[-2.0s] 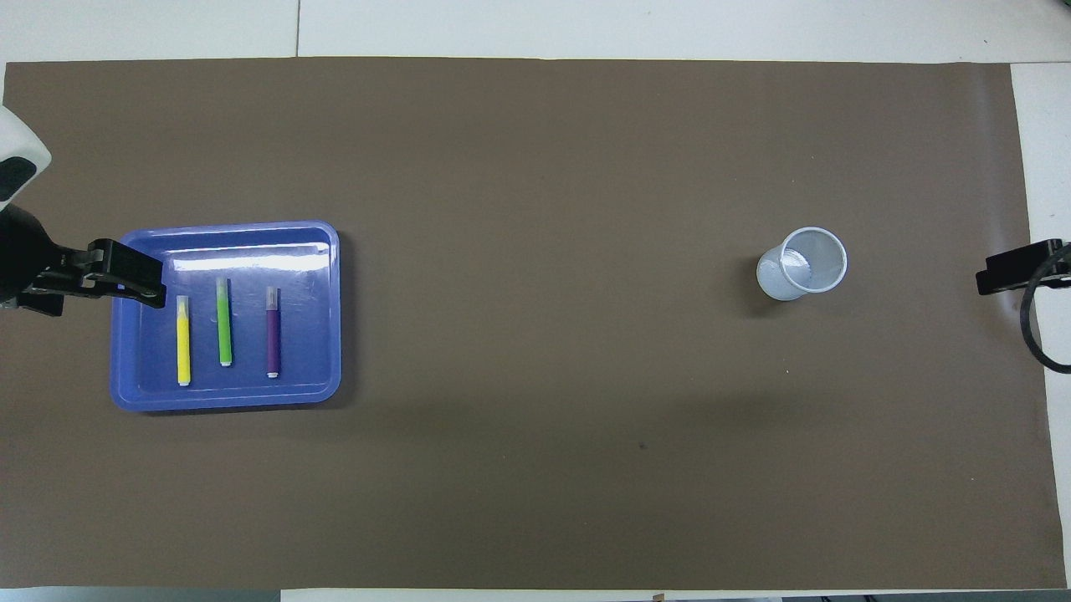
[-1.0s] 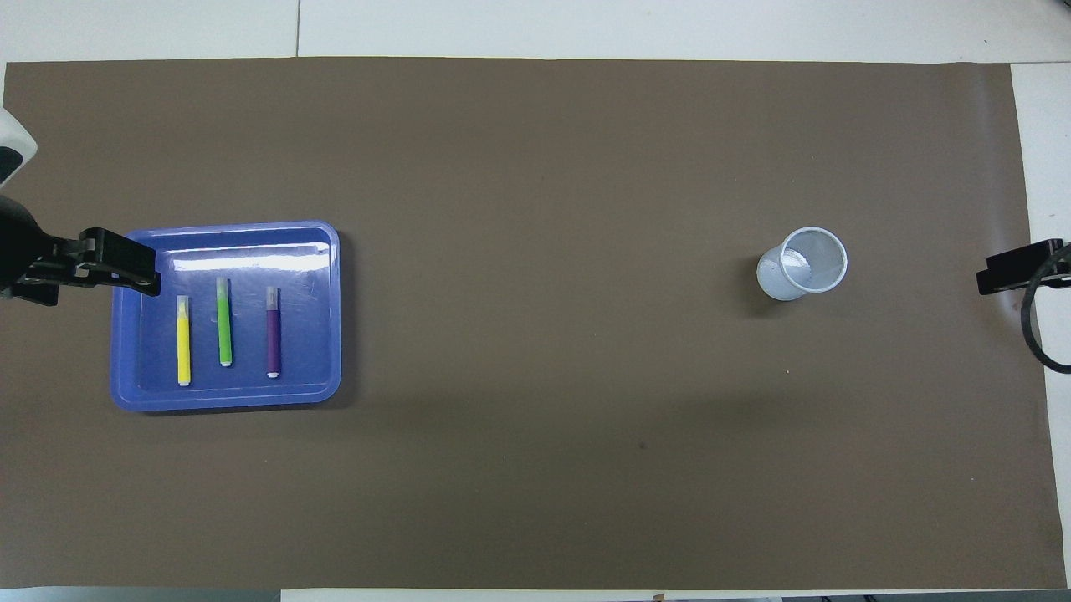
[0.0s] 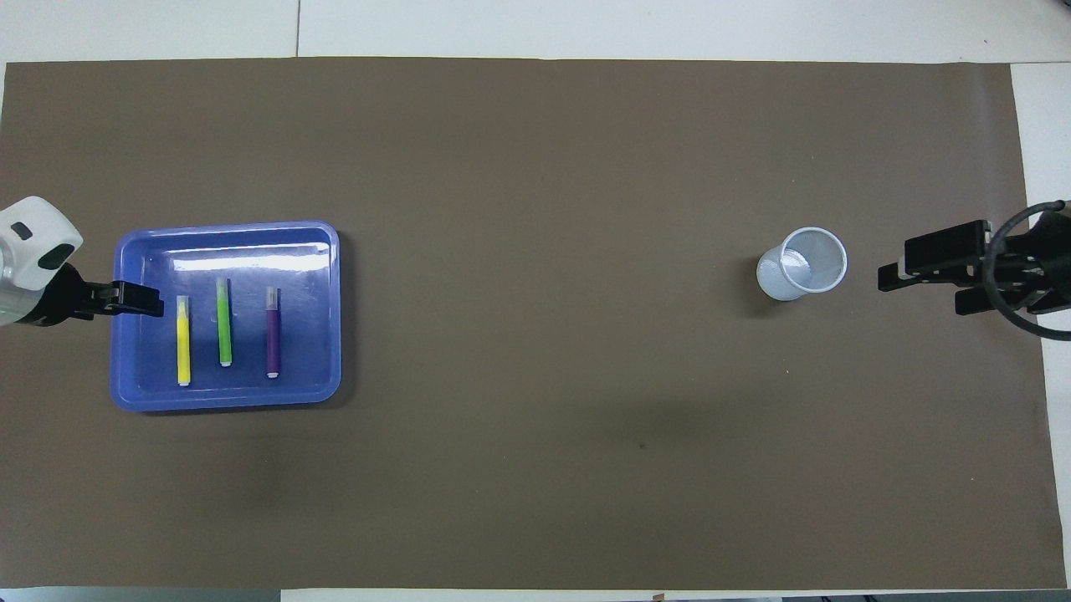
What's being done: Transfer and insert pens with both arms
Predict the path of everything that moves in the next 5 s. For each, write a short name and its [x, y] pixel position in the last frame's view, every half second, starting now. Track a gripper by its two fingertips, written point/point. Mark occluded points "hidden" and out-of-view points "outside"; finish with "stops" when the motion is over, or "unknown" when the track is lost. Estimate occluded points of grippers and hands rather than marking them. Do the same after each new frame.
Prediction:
yellow pen: [184, 341] [184, 341] [184, 341] [184, 341] [177, 341] [154, 331] [183, 322] [322, 319] [444, 291] [483, 285] [515, 311]
robot's left gripper: [158, 309]/[93, 312] [192, 312]/[135, 314] [200, 320]/[152, 319] [198, 322]/[162, 321] [187, 322]/[177, 321] [171, 313]/[160, 313] [189, 292]/[177, 296] [315, 301]/[306, 313] [428, 286]/[425, 299] [463, 284]/[462, 298] [500, 308]/[500, 322]
robot's right gripper: [954, 305]/[882, 282] [864, 339]/[811, 299] [815, 324]/[777, 277] [768, 320]/[736, 277] [713, 322]/[678, 277] [681, 313]/[649, 273] [677, 312]/[645, 273] [675, 312]/[642, 273] [608, 315]/[563, 281] [586, 305]/[533, 283] [542, 300]/[491, 280]

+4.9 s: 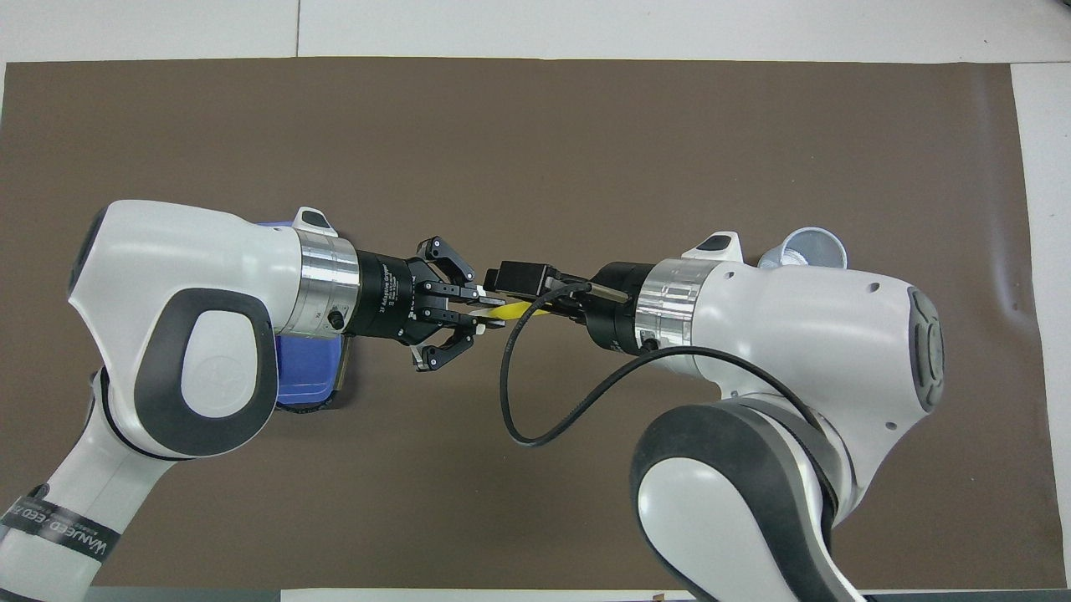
yellow pen: [515, 311] [515, 311] [515, 311] [515, 311] [515, 310] [617, 285] [759, 239] hidden hidden [803, 271] [802, 270]
robot's left gripper: [498, 307]/[498, 321] [499, 308]/[499, 322] [499, 307]/[498, 321] [498, 307]/[498, 321] [499, 306]/[499, 320] [460, 257]/[461, 329] [345, 273]/[320, 345] [234, 287]/[179, 328] [229, 299]/[169, 303] [242, 306]/[191, 303] [244, 313]/[202, 310]
robot's right gripper: [544, 302]/[492, 282] [542, 301]/[496, 285] [557, 309]/[510, 296] [549, 307]/[513, 297] [535, 302]/[523, 299] [585, 286]/[572, 285] [785, 237]/[771, 241] [848, 193]/[834, 197] [838, 222]/[823, 225] [822, 241]/[808, 243] [826, 261]/[800, 265]

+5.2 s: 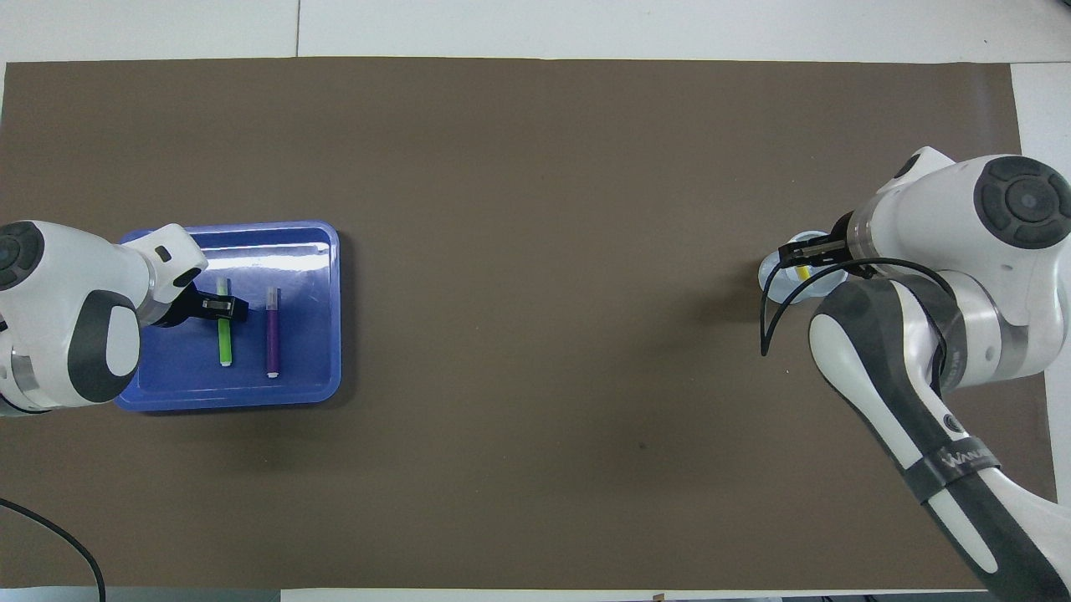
green pen: [224, 323] [220, 323] [210, 324] [210, 318] [305, 297] [414, 283] [512, 285] [526, 309] [532, 316] stops
robot's left gripper: [244, 315]/[206, 312] [229, 313]/[219, 312] [213, 309]/[202, 308] [217, 300]/[207, 304] [312, 284]/[305, 296] [418, 273]/[415, 286] [501, 284]/[502, 298] [514, 308]/[515, 322] [525, 313]/[526, 328] stops
robot's right gripper: [840, 250]/[789, 257] [846, 237]/[774, 237] [777, 283]/[716, 262] [703, 297]/[642, 260] [693, 293]/[633, 255] [649, 290]/[590, 253] [615, 297]/[562, 260] [606, 301]/[554, 274] [583, 315]/[531, 293] stops

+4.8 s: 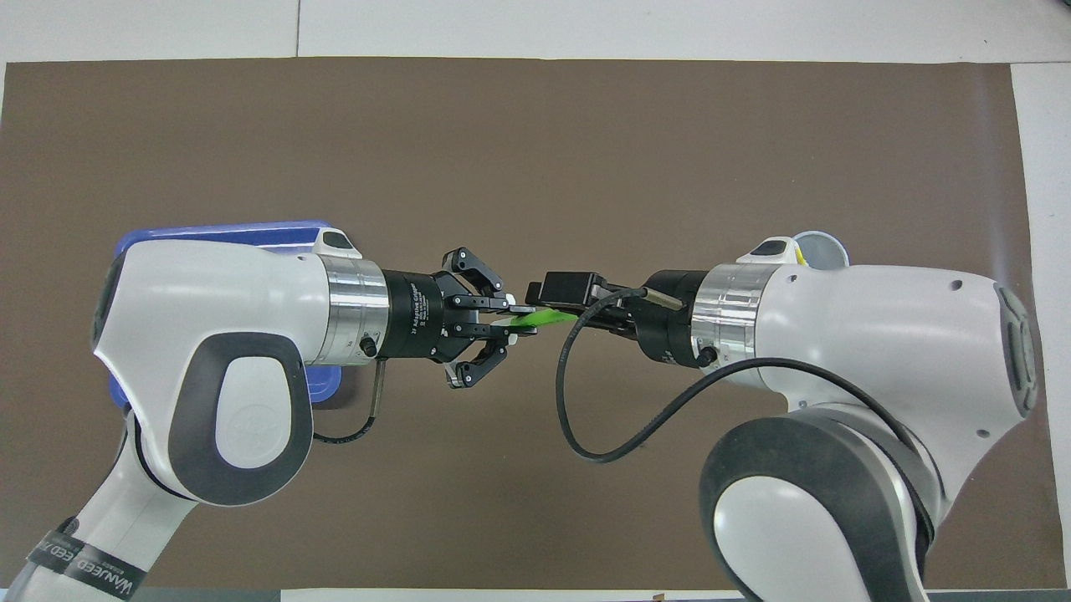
green pen: [537, 318] [537, 318] [545, 320] [566, 328] [715, 278] [815, 247] [821, 248] [823, 263] [810, 266] [801, 265] hidden
robot's left gripper: [529, 314]/[530, 328] [529, 313]/[530, 328] [528, 313]/[529, 327] [523, 290]/[525, 350] [450, 264]/[446, 344] [339, 279]/[308, 346] [280, 304]/[225, 336] [276, 308]/[216, 314] [294, 309]/[248, 309] [285, 312]/[259, 312] [274, 313]/[264, 312]
robot's right gripper: [581, 315]/[533, 295] [574, 321]/[534, 305] [559, 317]/[548, 312] [574, 324]/[561, 321] [735, 279]/[720, 280] [853, 229]/[839, 233] [836, 238]/[824, 242] [842, 251]/[830, 255] [847, 253]/[821, 263] [875, 233]/[809, 251] [770, 283]/[711, 251]

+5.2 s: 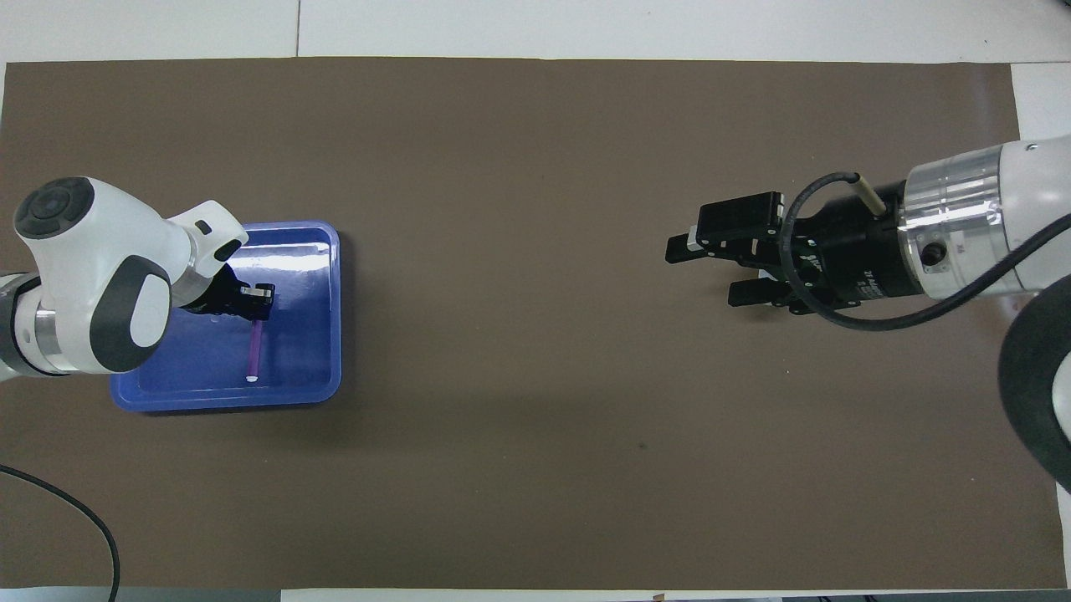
purple pen: [256, 336] [259, 332] [354, 314] [430, 285] [507, 299] [519, 313] [520, 314] [520, 314] [520, 313] [518, 314] [623, 289]
robot's left gripper: [266, 314]/[256, 314] [261, 304]/[251, 308] [339, 296]/[332, 307] [411, 279]/[408, 292] [487, 299]/[488, 313] [496, 317]/[497, 331] [497, 313]/[499, 327] [503, 315]/[505, 329] [502, 313]/[504, 327] [501, 307]/[504, 328] [478, 274]/[485, 355]
robot's right gripper: [729, 294]/[671, 254] [634, 317]/[576, 268] [641, 317]/[585, 267] [640, 317]/[584, 270] [599, 306]/[542, 267] [582, 306]/[534, 278] [574, 313]/[528, 287] [569, 312]/[530, 291] [555, 306]/[541, 298] [555, 305]/[544, 299] [655, 306]/[641, 305]

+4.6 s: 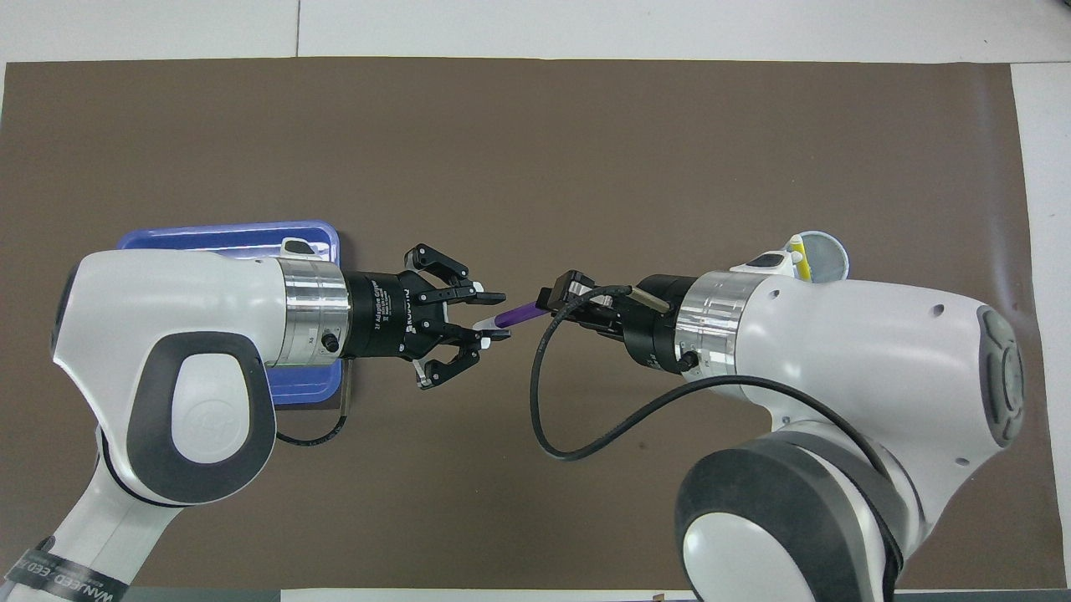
green pen: [795, 259] [795, 259] [795, 259] [795, 259] [795, 259] [798, 267] [805, 282] stops
purple pen: [517, 314] [648, 283] [779, 251] [848, 237] [825, 250] [817, 263] [823, 271] stops
robot's left gripper: [500, 301]/[504, 332] [468, 275]/[473, 355] [404, 279]/[382, 353] [317, 270]/[255, 321] [186, 308]/[93, 316] [164, 297]/[71, 293] [180, 270]/[91, 266] [173, 269]/[84, 267] [170, 269]/[81, 268] [164, 275]/[75, 273] [162, 277]/[72, 276]
robot's right gripper: [555, 307]/[544, 301] [698, 290]/[684, 291] [857, 218]/[842, 226] [859, 209]/[846, 217] [837, 231]/[825, 237] [864, 219]/[822, 237] [987, 229]/[906, 262] outside/[979, 325] [1055, 299]/[968, 312] [1065, 297]/[975, 310] [1065, 300]/[975, 311]

